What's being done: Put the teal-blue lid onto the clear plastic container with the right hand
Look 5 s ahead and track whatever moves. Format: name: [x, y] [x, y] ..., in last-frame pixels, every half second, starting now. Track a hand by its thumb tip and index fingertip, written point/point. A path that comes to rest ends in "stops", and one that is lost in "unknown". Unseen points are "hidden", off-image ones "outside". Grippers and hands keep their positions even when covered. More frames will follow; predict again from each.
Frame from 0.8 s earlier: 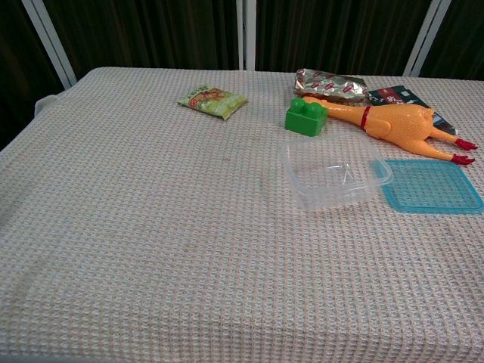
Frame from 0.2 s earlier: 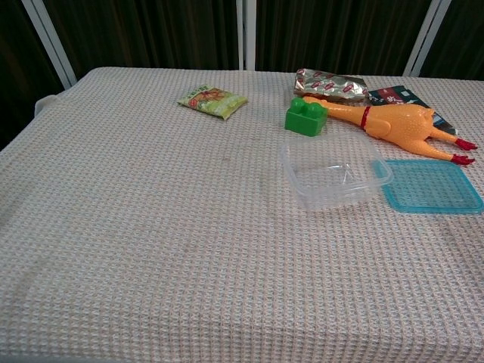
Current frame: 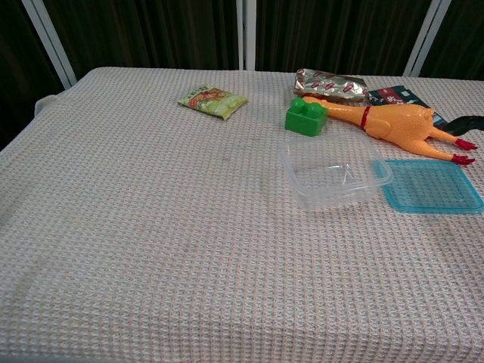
teal-blue plastic lid: [428, 186] [428, 186] [429, 185] [436, 158] [361, 154] [339, 157] [335, 160] [338, 159] stops
right robot hand: [482, 203]/[454, 135] [446, 218]/[414, 157] [439, 217]/[411, 158] [456, 193]/[417, 128] [382, 188]/[338, 125] [354, 191]/[319, 129] [345, 194]/[318, 131] [347, 192]/[321, 131] [353, 192]/[316, 125] [386, 189]/[346, 121] [399, 187]/[368, 126]

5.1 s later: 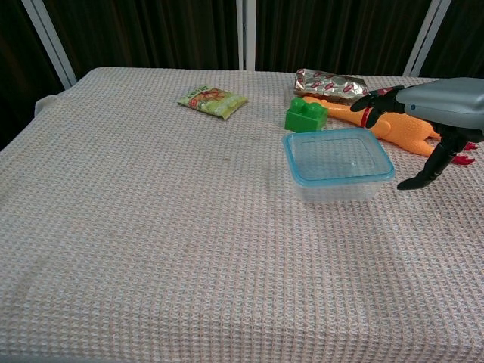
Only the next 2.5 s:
right robot hand: [398, 188]/[368, 127] [390, 194]/[361, 135] [389, 199]/[361, 139] [399, 212]/[360, 142] [413, 242]/[371, 169] [407, 246]/[365, 172]

